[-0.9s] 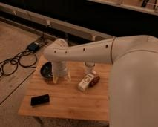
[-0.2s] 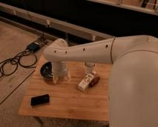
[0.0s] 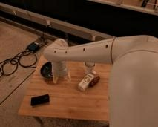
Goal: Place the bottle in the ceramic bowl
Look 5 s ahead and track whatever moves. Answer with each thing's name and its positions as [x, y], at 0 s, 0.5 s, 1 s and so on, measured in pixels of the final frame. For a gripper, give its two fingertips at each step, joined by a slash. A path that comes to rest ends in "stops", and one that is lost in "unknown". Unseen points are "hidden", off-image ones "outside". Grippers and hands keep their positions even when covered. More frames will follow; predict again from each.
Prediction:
robot's right gripper: [56, 83]/[71, 81] [56, 83]/[71, 81] [56, 83]/[71, 81] [56, 83]/[71, 81] [61, 83]/[76, 82] [72, 80]/[86, 80] [77, 78]/[90, 80] [80, 80]/[92, 83] [81, 80]/[93, 83] [81, 80]/[93, 83] [83, 81]/[90, 83]

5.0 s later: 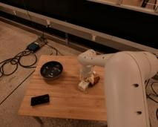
white labelled bottle: [87, 81] [86, 82] [85, 83] [77, 83] [66, 79] [60, 72] [56, 68] [53, 66] [51, 67] [52, 68] [51, 69]
dark red snack packet: [94, 82] [97, 103] hidden hidden hidden hidden hidden hidden hidden hidden hidden
robot's right gripper: [83, 81]/[90, 83] [86, 82]/[87, 83] [87, 84]/[88, 84] [80, 85]/[81, 85] [67, 80]/[68, 80] [62, 72]/[63, 72] [58, 68]/[59, 67] [54, 65]/[55, 65] [49, 69]/[57, 66] [46, 70]/[60, 65] [46, 71]/[60, 66]

